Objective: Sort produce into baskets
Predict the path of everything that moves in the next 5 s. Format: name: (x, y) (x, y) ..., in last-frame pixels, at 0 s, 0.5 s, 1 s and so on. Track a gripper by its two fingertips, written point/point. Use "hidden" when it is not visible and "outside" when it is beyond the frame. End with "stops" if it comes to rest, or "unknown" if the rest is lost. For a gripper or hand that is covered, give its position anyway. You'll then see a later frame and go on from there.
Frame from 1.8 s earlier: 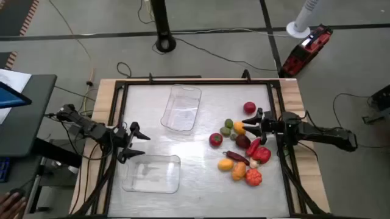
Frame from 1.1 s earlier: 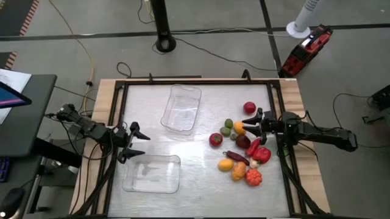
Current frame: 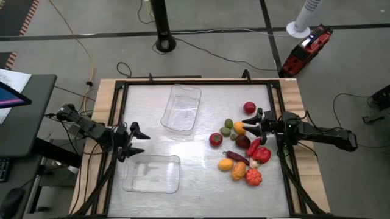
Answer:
red tomato with green stem: (216, 139) (216, 139) (216, 139) (216, 139) (216, 139) (216, 139) (216, 139) (216, 139) (213, 132) (203, 115) (187, 109)
robot's left gripper: (150, 139)/(145, 150) (150, 135)/(147, 146) (151, 137)/(147, 148) (164, 128)/(165, 137) (195, 124)/(196, 136) (213, 128)/(213, 142) (219, 132)/(219, 145) (216, 132)/(216, 144) (216, 131)/(216, 139) (201, 106)/(203, 115) (180, 104)/(183, 112)
robot's right gripper: (242, 128)/(242, 122) (242, 128)/(242, 122) (242, 122)/(243, 117) (244, 119)/(244, 114) (241, 121)/(242, 113) (241, 120)/(242, 111) (241, 123)/(242, 113) (242, 123)/(242, 113) (239, 124)/(240, 114) (235, 125)/(236, 115) (233, 126)/(234, 116)

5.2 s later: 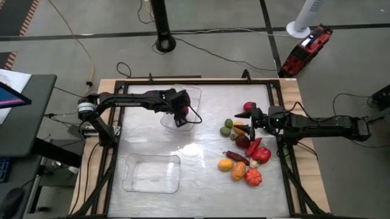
red tomato with green stem: (183, 110) (183, 111) hidden hidden (186, 123) (187, 123) hidden hidden hidden (190, 114) (189, 115)
pale green round fruit: (225, 131) (225, 131) (225, 131) (225, 131) (225, 131) (225, 131) hidden hidden hidden hidden (176, 124)
green lime: (229, 123) (229, 123) (229, 123) (229, 123) (229, 123) (228, 122) (227, 119) (227, 115) (223, 114) stops
robot's left gripper: (181, 105)/(184, 113) (181, 105)/(185, 114) (194, 105)/(198, 116) (218, 121)/(219, 133) (225, 124)/(226, 135) (226, 125)/(226, 136) (225, 128)/(225, 137) (219, 127)/(219, 133) (190, 105)/(193, 111) (173, 108)/(179, 116) (199, 104)/(204, 116)
robot's right gripper: (233, 125)/(234, 115) (233, 125)/(234, 116) (233, 125)/(234, 115) (234, 122)/(236, 113) (236, 122)/(238, 113) (236, 122)/(238, 113) (235, 122)/(238, 113) (236, 118)/(240, 109) (235, 116)/(238, 106) (231, 120)/(234, 110) (233, 124)/(235, 115)

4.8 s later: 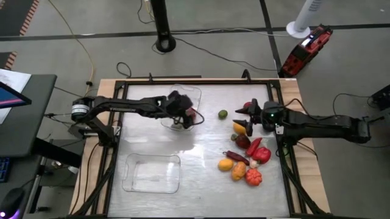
pale green round fruit: (177, 125) (175, 123) (174, 122) (173, 120) (173, 120) (173, 120) (173, 120) hidden hidden hidden (170, 119)
green lime: (223, 114) (223, 114) (223, 114) (223, 114) (220, 109) hidden hidden hidden hidden (179, 97) (179, 97)
orange citrus fruit: (239, 128) (239, 128) (239, 128) (239, 128) (239, 128) (239, 128) (239, 128) (234, 125) (228, 122) (222, 119) (200, 112)
robot's left gripper: (188, 103)/(194, 115) (213, 106)/(216, 118) (221, 107)/(224, 118) (222, 113)/(224, 119) (217, 108)/(219, 115) (192, 102)/(196, 108) (181, 101)/(188, 109) (181, 100)/(189, 110) (182, 105)/(189, 116) (184, 108)/(190, 119) (176, 102)/(182, 114)
robot's right gripper: (233, 121)/(235, 111) (234, 128)/(236, 119) (235, 131)/(237, 122) (234, 129)/(237, 120) (234, 125)/(237, 115) (233, 124)/(236, 114) (233, 125)/(237, 116) (235, 130)/(241, 120) (236, 131)/(239, 124) (214, 123)/(216, 114) (192, 115)/(193, 107)

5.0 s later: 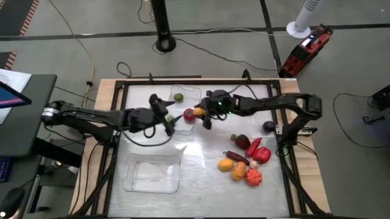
orange citrus fruit: (200, 112) (186, 106) (181, 108) (176, 109) stops
round red tomato: hidden (249, 108) hidden hidden hidden hidden (239, 113) (212, 114) (197, 113) (189, 110) (193, 103)
robot's left gripper: (176, 102)/(182, 114) (173, 105)/(180, 117) (176, 107)/(182, 119) (180, 106)/(186, 118) (180, 106)/(186, 119) (180, 106)/(186, 118) (179, 105)/(185, 117) (186, 109)/(190, 122) (177, 107)/(181, 120) stops
robot's right gripper: (192, 115)/(193, 107) (182, 111)/(184, 100) (201, 113)/(204, 101) (229, 105)/(237, 96) (241, 106)/(250, 99) (243, 112)/(251, 106) (235, 114)/(242, 108) (204, 118)/(207, 109) (184, 114)/(187, 104) (182, 117)/(184, 105) (206, 133)/(207, 120)

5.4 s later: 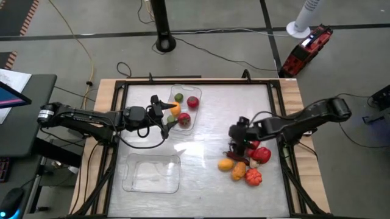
dark purple avocado: hidden (243, 142) (234, 138) (211, 126) (190, 123) (183, 125) stops
small olive-green fruit: hidden (234, 137) hidden (234, 137) (234, 137) (234, 137) (234, 137) (234, 137) (231, 135) (214, 123) (191, 116)
robot's right gripper: (228, 144)/(231, 131) (235, 145)/(240, 133) (231, 144)/(234, 134) (203, 127)/(205, 116) (180, 118)/(182, 105) (192, 127)/(193, 113) (219, 142)/(221, 131) (229, 141)/(232, 131) (228, 140)/(229, 136) (211, 123)/(212, 117) (187, 119)/(188, 113)

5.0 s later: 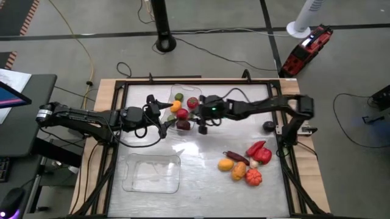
yellow lemon: (225, 164) (225, 164) (225, 164) (225, 164) (225, 164) (225, 164) hidden hidden (204, 130) (220, 125) (256, 124)
robot's left gripper: (173, 105)/(178, 118) (173, 106)/(178, 118) (173, 106)/(178, 119) (180, 116)/(183, 129) (182, 122)/(184, 135) (181, 123)/(183, 136) (180, 126)/(182, 139) (177, 132)/(179, 145) (176, 133)/(180, 146) (175, 138)/(179, 150) (174, 141)/(178, 153)
robot's right gripper: (187, 119)/(188, 113) (187, 121)/(188, 110) (212, 152)/(210, 141) (220, 163)/(219, 151) (230, 172)/(231, 160) (228, 172)/(229, 160) (222, 170)/(222, 158) (221, 162)/(221, 154) (205, 140)/(205, 132) (189, 114)/(189, 106) (225, 122)/(227, 111)

